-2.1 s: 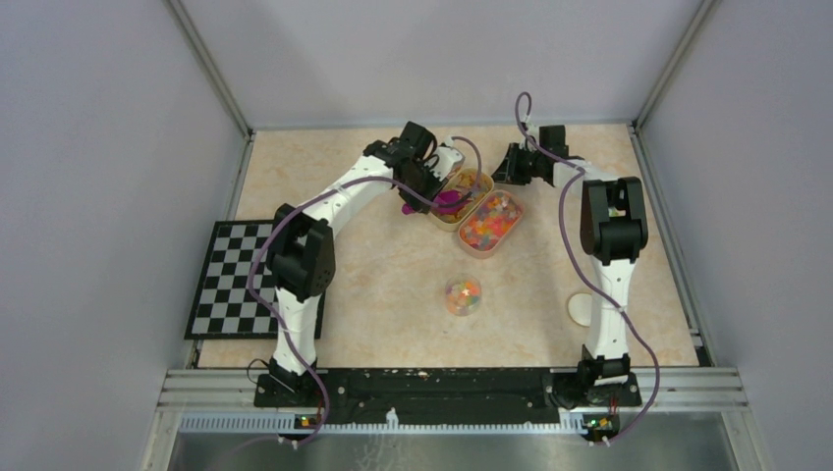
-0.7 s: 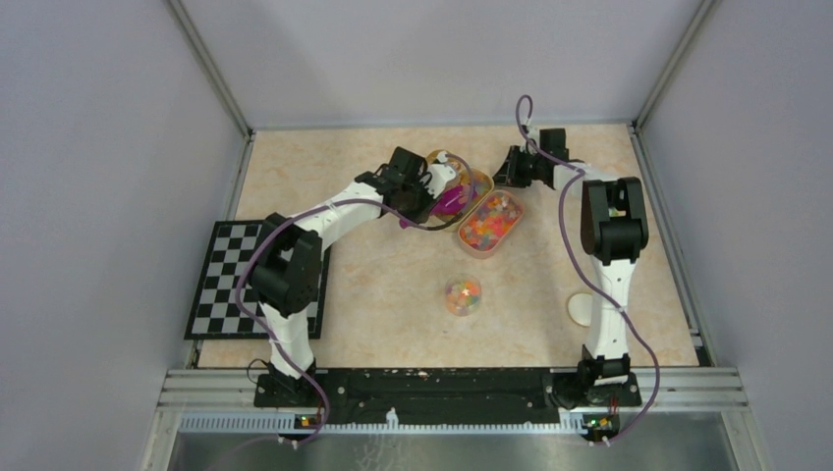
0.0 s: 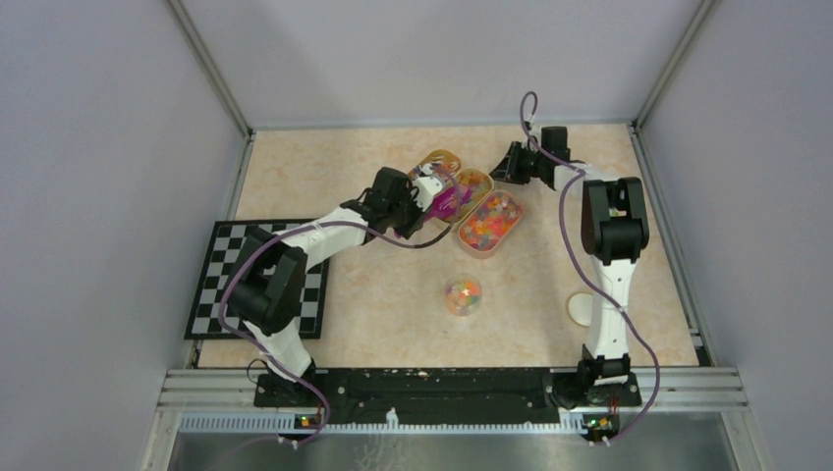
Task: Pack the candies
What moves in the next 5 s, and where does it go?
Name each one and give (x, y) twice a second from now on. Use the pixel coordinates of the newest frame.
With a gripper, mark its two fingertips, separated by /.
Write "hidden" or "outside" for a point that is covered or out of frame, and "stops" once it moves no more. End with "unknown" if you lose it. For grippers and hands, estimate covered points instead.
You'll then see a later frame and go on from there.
magenta plastic scoop: (436, 207) (441, 186) (450, 191) (463, 274) (440, 305) (431, 312) (433, 307) (435, 303) (436, 303) (435, 299) (434, 295)
robot's left gripper: (416, 220)/(420, 225) (413, 206)/(418, 211) (416, 216)/(420, 222) (424, 291)/(428, 298) (406, 321)/(410, 327) (408, 318)/(414, 323) (413, 308)/(419, 313) (413, 308)/(419, 313) (416, 307)/(422, 312) (416, 302)/(422, 307) (417, 297)/(423, 302)
robot's right gripper: (487, 177)/(490, 178) (494, 169)/(499, 171) (498, 156)/(512, 163) (504, 174)/(525, 181) (509, 176)/(531, 181) (510, 188)/(529, 193) (505, 225)/(514, 227) (487, 268)/(487, 268) (460, 284)/(460, 284) (451, 291)/(451, 291) (450, 288)/(450, 288)

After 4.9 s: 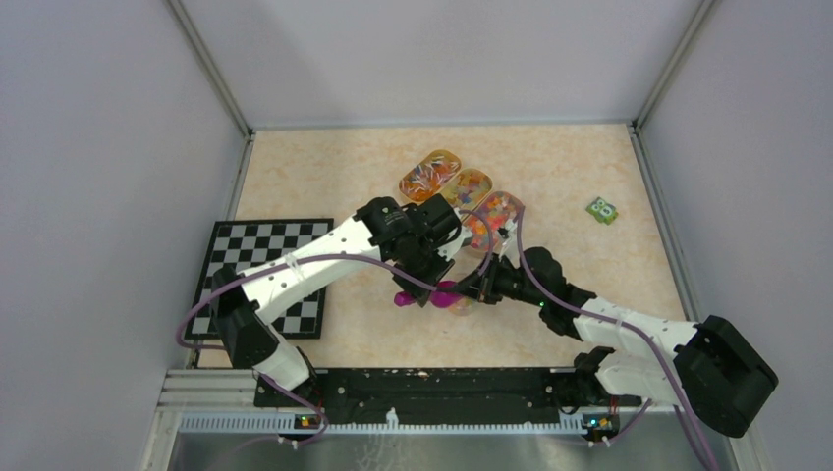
magenta plastic scoop: (433, 295) (435, 294) (435, 291) (438, 273) (443, 250) (447, 227) (417, 204) (419, 211) (425, 207) (436, 203) (443, 201)
robot's left gripper: (416, 297)/(422, 302) (421, 292)/(427, 297) (422, 289)/(428, 294) (410, 289)/(415, 296) (404, 281)/(407, 290) (410, 240)/(414, 248) (398, 209)/(404, 214) (403, 211)/(408, 216) (408, 206)/(413, 211) (419, 204)/(424, 209) (424, 202)/(429, 206)
robot's right gripper: (450, 287)/(450, 287) (449, 288)/(449, 288) (449, 286)/(449, 286) (459, 262)/(459, 262) (497, 225)/(497, 225) (516, 212)/(516, 212) (522, 159)/(525, 160) (496, 159)/(498, 159) (495, 167)/(497, 167) (493, 172)/(495, 172) (490, 172)/(492, 172)

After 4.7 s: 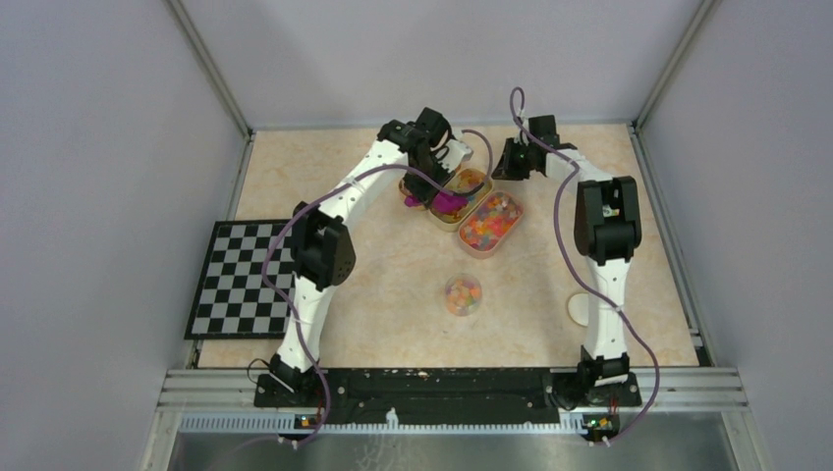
magenta plastic scoop: (440, 202) (445, 201) (450, 200) (448, 201) (446, 191) (441, 192) (433, 227) (429, 260) (427, 276) (428, 287) (428, 293)
robot's left gripper: (422, 202)/(427, 207) (428, 201)/(432, 206) (426, 211)/(430, 215) (424, 214)/(428, 218) (420, 210)/(424, 215) (415, 209)/(420, 214) (409, 254)/(414, 259) (407, 270)/(412, 275) (401, 283)/(405, 289) (402, 289)/(406, 295) (404, 293)/(408, 298)
robot's right gripper: (492, 177)/(494, 177) (490, 173)/(491, 173) (490, 174)/(490, 175) (489, 176)/(490, 176) (490, 170)/(491, 171) (507, 153)/(508, 154) (466, 200)/(467, 200) (451, 229)/(451, 229) (456, 253)/(457, 253) (458, 271)/(459, 271) (459, 282)/(459, 282)

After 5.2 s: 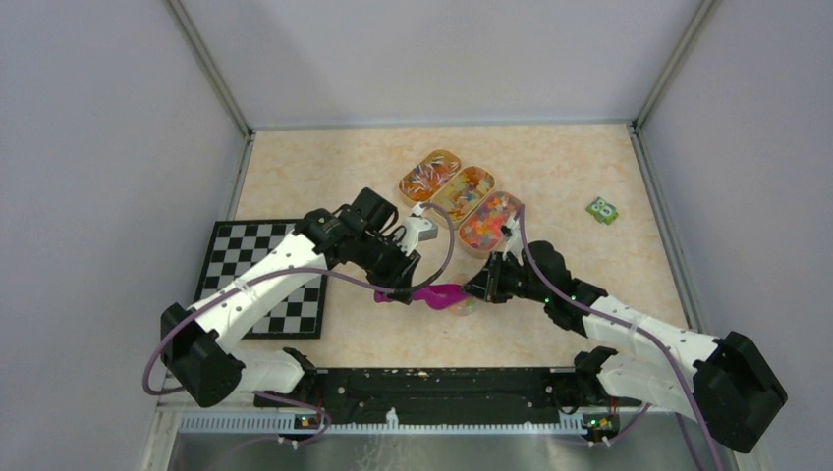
magenta plastic scoop: (428, 295) (431, 294) (429, 288) (430, 285) (433, 289) (429, 291) (428, 287) (433, 270) (433, 223) (433, 195) (441, 190)
robot's left gripper: (406, 295)/(409, 299) (411, 294)/(415, 298) (406, 289)/(410, 294) (411, 284)/(416, 289) (417, 286)/(422, 291) (414, 288)/(419, 292) (414, 281)/(420, 286) (408, 271)/(412, 278) (401, 225)/(405, 232) (414, 196)/(419, 201) (428, 192)/(432, 197)
robot's right gripper: (461, 287)/(462, 287) (462, 287)/(463, 287) (461, 268)/(462, 268) (461, 280)/(462, 280) (455, 283)/(455, 283) (450, 286)/(450, 286) (448, 285)/(448, 285) (467, 254)/(471, 253) (503, 172)/(516, 173) (495, 166)/(501, 167) (494, 162)/(497, 162)

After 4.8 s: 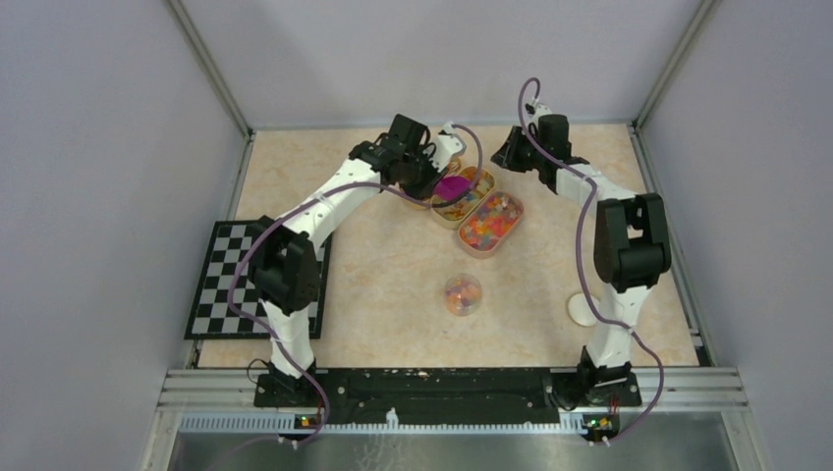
robot's left gripper: (426, 190)/(430, 195) (428, 195)/(432, 200) (435, 192)/(438, 197) (434, 197)/(438, 203) (428, 207)/(431, 212) (427, 207)/(430, 212) (427, 208)/(430, 213) (425, 209)/(429, 214) (423, 207)/(427, 212) (419, 207)/(423, 212) (415, 194)/(419, 201)
robot's right gripper: (493, 159)/(497, 159) (494, 166)/(498, 167) (491, 172)/(493, 173) (489, 172)/(491, 172) (488, 171)/(490, 172) (487, 172)/(488, 172) (486, 172)/(487, 173) (467, 173)/(467, 174) (467, 168)/(468, 169) (486, 132)/(487, 133) (489, 138)/(494, 140)

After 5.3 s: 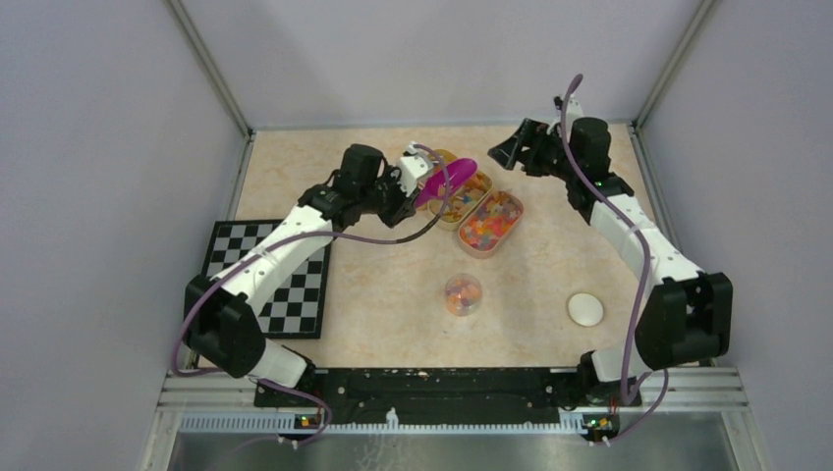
magenta plastic scoop: (441, 183) (438, 230) (436, 280) (437, 305) (436, 311) (440, 317) (439, 314) (437, 310) (420, 282) (396, 244) (372, 206)
robot's left gripper: (410, 206)/(414, 212) (395, 255)/(400, 259) (411, 293)/(416, 297) (412, 315)/(417, 318) (413, 318)/(419, 321) (419, 323)/(426, 325) (415, 314)/(421, 314) (417, 315)/(424, 315) (412, 272)/(419, 274) (364, 209)/(371, 209) (362, 223)/(368, 222)
robot's right gripper: (490, 151)/(514, 155) (508, 187)/(536, 191) (511, 205)/(540, 208) (514, 211)/(544, 212) (513, 220)/(542, 221) (511, 226)/(539, 228) (511, 228)/(539, 229) (510, 227)/(538, 229) (512, 225)/(540, 227) (531, 224)/(562, 234) (541, 228)/(573, 243)

